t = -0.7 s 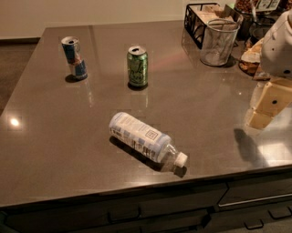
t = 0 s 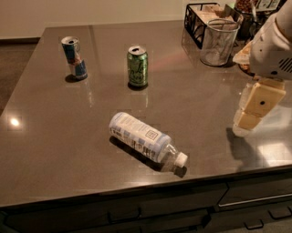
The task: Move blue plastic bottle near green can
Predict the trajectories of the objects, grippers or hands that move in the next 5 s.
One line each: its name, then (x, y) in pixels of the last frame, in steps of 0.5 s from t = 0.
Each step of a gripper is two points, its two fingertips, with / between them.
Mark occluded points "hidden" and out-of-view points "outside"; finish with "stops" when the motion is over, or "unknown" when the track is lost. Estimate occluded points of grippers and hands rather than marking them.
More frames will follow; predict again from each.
clear plastic bottle with blue label: (146, 140) (146, 140) (146, 140) (146, 140) (146, 140) (146, 140) (146, 131) (148, 118) (150, 104) (153, 93) (154, 92)
robot gripper: (240, 133)/(238, 117) (216, 143)/(214, 126) (193, 153)/(191, 136) (173, 166)/(171, 146) (156, 172)/(156, 150) (149, 167)/(151, 145) (150, 149)/(152, 134) (151, 132)/(154, 120) (153, 116)/(155, 105) (155, 104)/(157, 94) (157, 102)/(159, 93)

